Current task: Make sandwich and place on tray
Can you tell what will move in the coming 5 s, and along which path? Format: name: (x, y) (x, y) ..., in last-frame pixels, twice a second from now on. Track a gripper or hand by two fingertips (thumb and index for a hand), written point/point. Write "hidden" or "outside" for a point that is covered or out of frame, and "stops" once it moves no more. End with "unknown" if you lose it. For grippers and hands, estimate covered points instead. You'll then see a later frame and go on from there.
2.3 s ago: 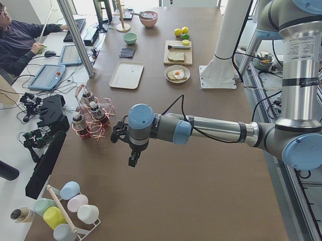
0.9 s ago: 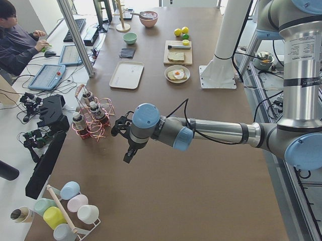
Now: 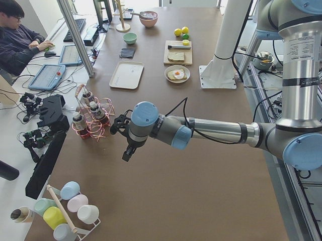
hand on the left: (49, 42)/(54, 45) (44, 40)/(48, 44) (38, 39)/(42, 43) (34, 38)/(37, 42) stops
robot's left gripper: (127, 158)/(137, 142) (123, 146)/(134, 132) (124, 126)/(133, 114) (139, 106)/(144, 93) (152, 96)/(154, 84) (159, 89)/(161, 77) stops
robot's right gripper: (170, 6)/(169, 1) (167, 7)/(165, 3) (163, 15)/(160, 12) (160, 27)/(160, 24) (164, 40)/(165, 37) (169, 47)/(171, 44) (175, 51)/(176, 47) (180, 54)/(181, 50) (181, 55)/(181, 52) (181, 56)/(182, 53) (182, 55)/(182, 55)

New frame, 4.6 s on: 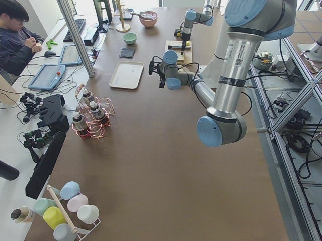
plain bread slice: (176, 57) (176, 56) (175, 54) (177, 57) (178, 61) (180, 65) (179, 67) (178, 69) (177, 71) stops
robot's right gripper: (181, 56)/(182, 53) (181, 55)/(182, 55) (180, 52)/(180, 52) (179, 50)/(179, 50) (182, 55)/(182, 54) (183, 61)/(182, 61) (181, 63)/(181, 63) (180, 65)/(180, 65) (179, 66)/(179, 66) (179, 67)/(178, 66) (177, 63)/(175, 59)

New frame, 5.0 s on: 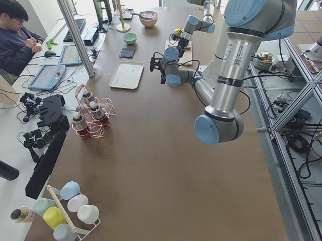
plain bread slice: (177, 72) (177, 72) (177, 72) (177, 72) (177, 72) (177, 72) (176, 71) (175, 70) (174, 68) (165, 66) (145, 62)
round white plate: (177, 74) (177, 74) (177, 74) (177, 74) (177, 74) (177, 74) (177, 74) (176, 72) (175, 71) (166, 68) (147, 64)
bread slice with fried egg: hidden hidden (177, 75) (177, 75) (177, 75) (177, 75) (177, 74) (176, 73) (175, 71) (166, 68) (147, 64)
robot's left gripper: (162, 83)/(163, 71) (166, 81)/(167, 70) (172, 83)/(173, 73) (177, 86)/(178, 75) (177, 87)/(177, 77) (176, 87)/(176, 80) (176, 86)/(176, 81) (176, 86)/(176, 84) (175, 82)/(175, 82) (167, 77)/(167, 77) (147, 71)/(147, 71)
robot's right gripper: (176, 63)/(174, 59) (162, 50)/(163, 45) (153, 28)/(153, 23) (155, 13)/(154, 9) (159, 3)/outside outside stops

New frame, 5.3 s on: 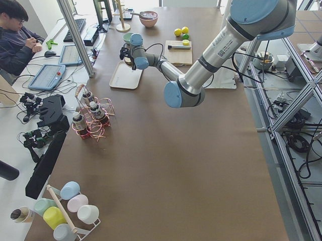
plain bread slice: (132, 59) (129, 64) (126, 69) stops
round white plate: (134, 61) (130, 66) (127, 71) stops
bread slice with fried egg: (134, 62) (130, 67) (127, 72) stops
robot's left gripper: (135, 70)/(135, 70) (126, 75)/(126, 75) (124, 78)/(124, 78) (124, 79)/(126, 73) (126, 81)/(130, 71) (132, 90)/(136, 80) (129, 113)/(135, 101) (118, 136)/(128, 123) (120, 159)/(131, 144) (134, 180)/(145, 163) (138, 186)/(148, 168)

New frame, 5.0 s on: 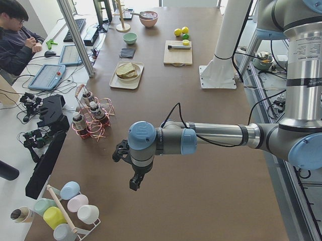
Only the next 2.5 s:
robot's right gripper: (167, 1)/outside (168, 2)/outside (168, 2)/outside (168, 2)/outside (164, 3)/outside (159, 5)/(158, 1)

